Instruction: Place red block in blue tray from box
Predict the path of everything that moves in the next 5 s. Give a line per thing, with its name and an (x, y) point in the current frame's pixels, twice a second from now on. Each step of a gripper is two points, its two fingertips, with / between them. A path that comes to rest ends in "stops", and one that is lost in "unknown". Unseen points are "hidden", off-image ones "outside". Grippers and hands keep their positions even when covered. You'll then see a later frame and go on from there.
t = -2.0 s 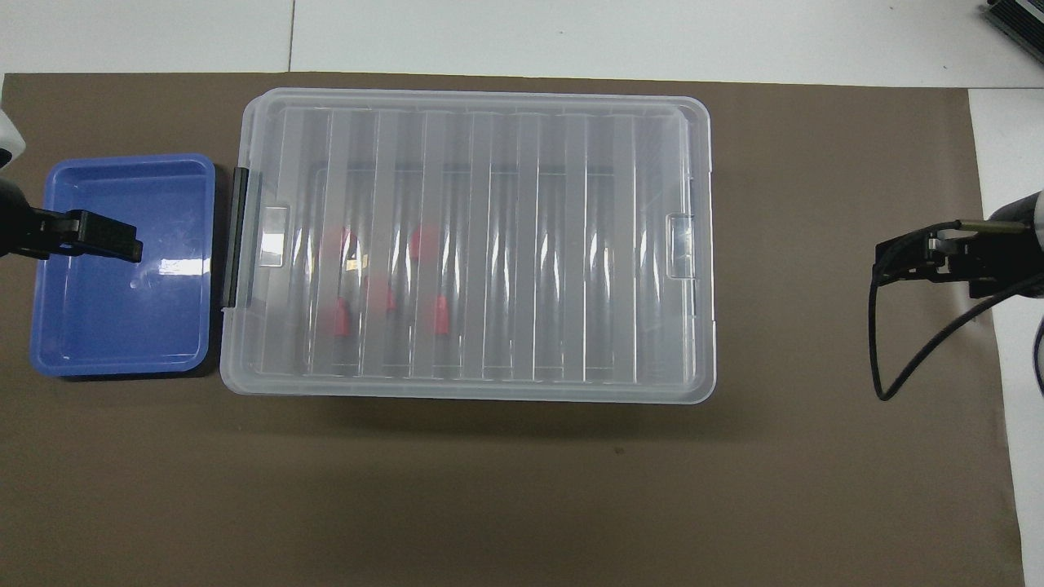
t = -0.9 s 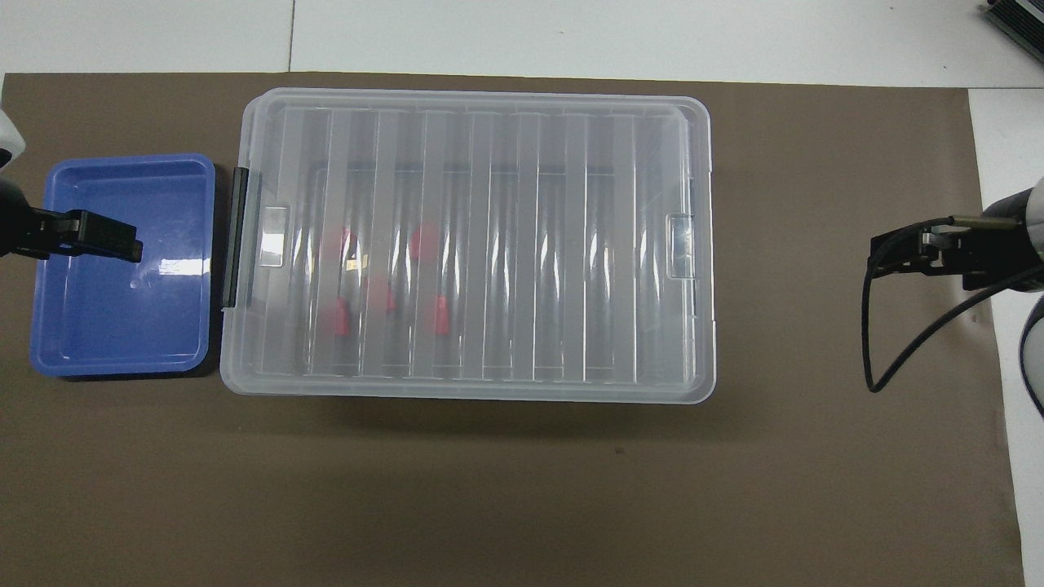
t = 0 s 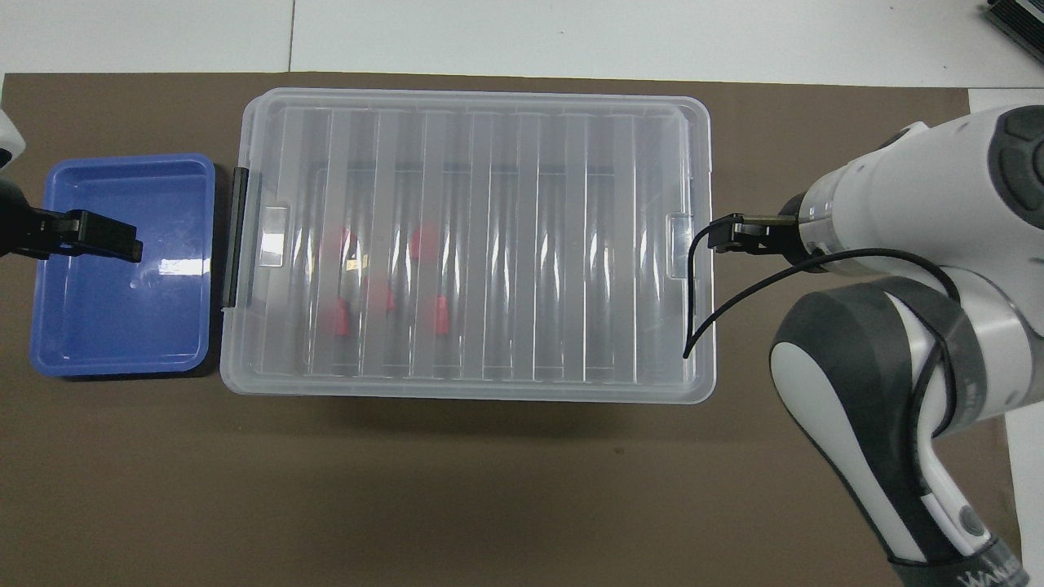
clear plastic box lid: (473, 245) (473, 245) (473, 245) (473, 245) (516, 245) (547, 245) (615, 246) (649, 248) stops
robot's left gripper: (131, 249)/(43, 248) (131, 249)/(43, 248) (131, 249)/(43, 248) (130, 249)/(43, 248) (130, 249)/(43, 248) (130, 249)/(43, 248) (139, 250)/(52, 247) (149, 264)/(62, 260) (255, 221)/(180, 255) (342, 251)/(277, 282) (376, 266)/(317, 290)
robot's right gripper: (798, 249)/(728, 242) (781, 246)/(715, 239) (765, 251)/(703, 246) (761, 254)/(698, 252) (806, 243)/(744, 246) (850, 234)/(789, 245) (896, 232)/(837, 252) (936, 235)/(878, 259) (936, 243)/(873, 261) (933, 274)/(856, 274) (955, 267)/(871, 261)

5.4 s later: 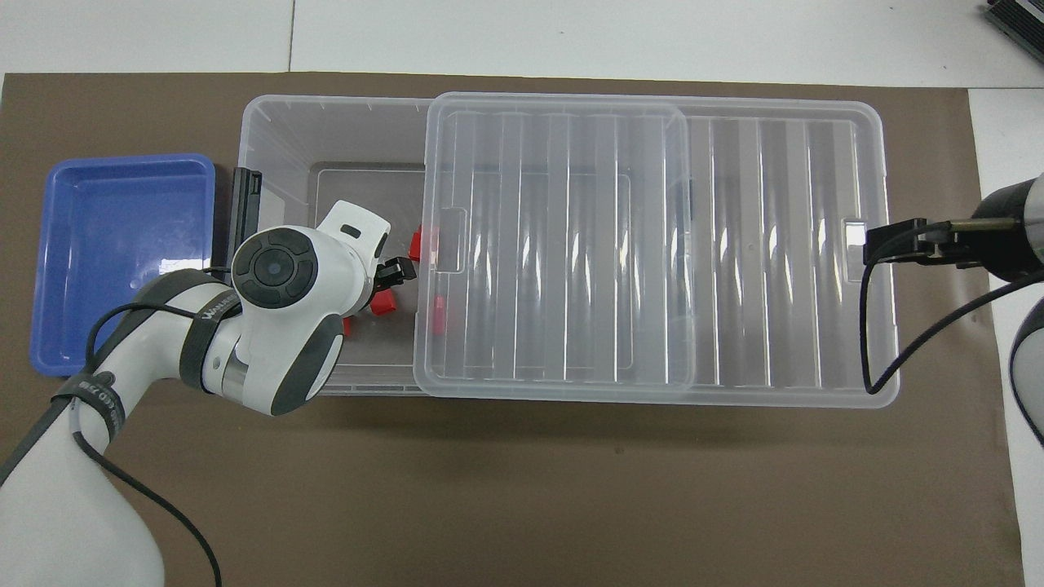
red block: (380, 295) (380, 295) hidden hidden hidden (315, 263) (179, 253) (79, 246) (82, 248) (117, 270) (137, 282)
robot's left gripper: (394, 274)/(338, 294) (401, 283)/(347, 302) (413, 287)/(359, 306) (403, 294)/(376, 304) (391, 291)/(371, 298) (333, 263)/(309, 270) (203, 257)/(174, 260) (76, 251)/(47, 250) (87, 262)/(62, 260) (124, 286)/(101, 286) (152, 295)/(130, 297)
robot's right gripper: (960, 257)/(872, 254) (957, 266)/(869, 262) (953, 266)/(864, 263) (953, 267)/(864, 263) (957, 267)/(868, 262) (957, 267)/(868, 262) (960, 269)/(872, 264) (978, 243)/(932, 236) (956, 231)/(956, 231) (926, 232)/(925, 232) (891, 229)/(891, 229)

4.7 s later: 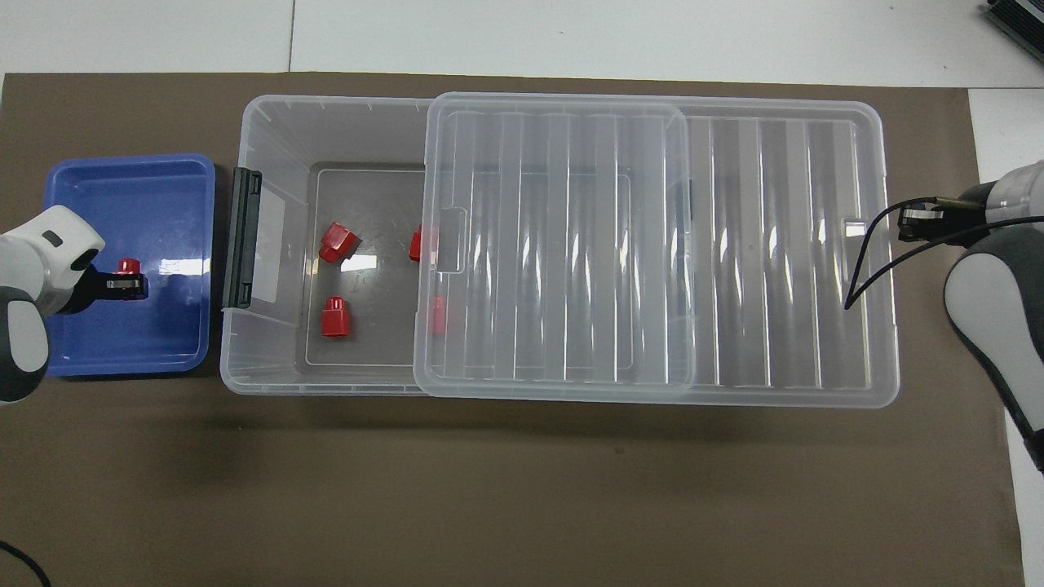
clear plastic box lid: (654, 248) (650, 248) (596, 246) (553, 246) (518, 246) (491, 245) (488, 245) (484, 245) (479, 245) stops
red block: (129, 277) (140, 284) stops
robot's left gripper: (137, 287)/(114, 289) (152, 295)/(130, 297) (158, 292)/(137, 294) (175, 293)/(120, 298) (152, 275)/(95, 279) (124, 258)/(52, 261) (160, 268)/(76, 256) (184, 273)/(102, 259) (149, 269)/(65, 260) stops
robot's right gripper: (917, 231)/(916, 231) (882, 229)/(881, 229) (843, 244)/(843, 244) (784, 254)/(784, 254) (755, 258)/(754, 258) (737, 262)/(737, 262) (737, 262)/(736, 262) (730, 264)/(730, 264) (727, 265)/(726, 265) (727, 262)/(727, 262) (836, 257)/(816, 256)

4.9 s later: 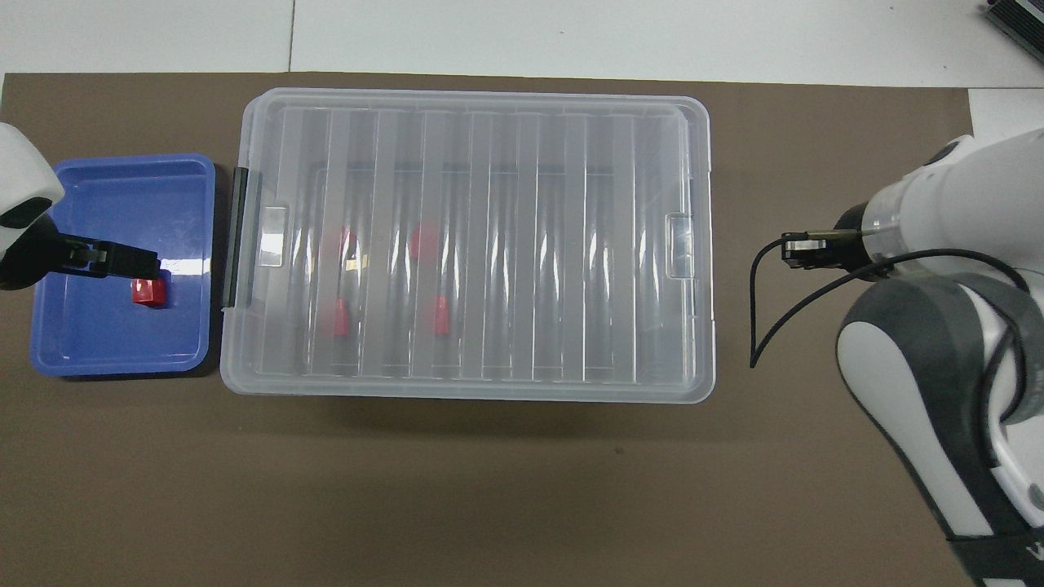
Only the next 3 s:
robot's left gripper: (149, 267)/(64, 258) (150, 266)/(66, 258) (151, 264)/(67, 256) (95, 255)/outside (78, 239)/outside stops
robot's right gripper: (801, 259)/(795, 259) (902, 261)/(837, 252) (954, 262)/(866, 251) (952, 274)/(863, 264) stops

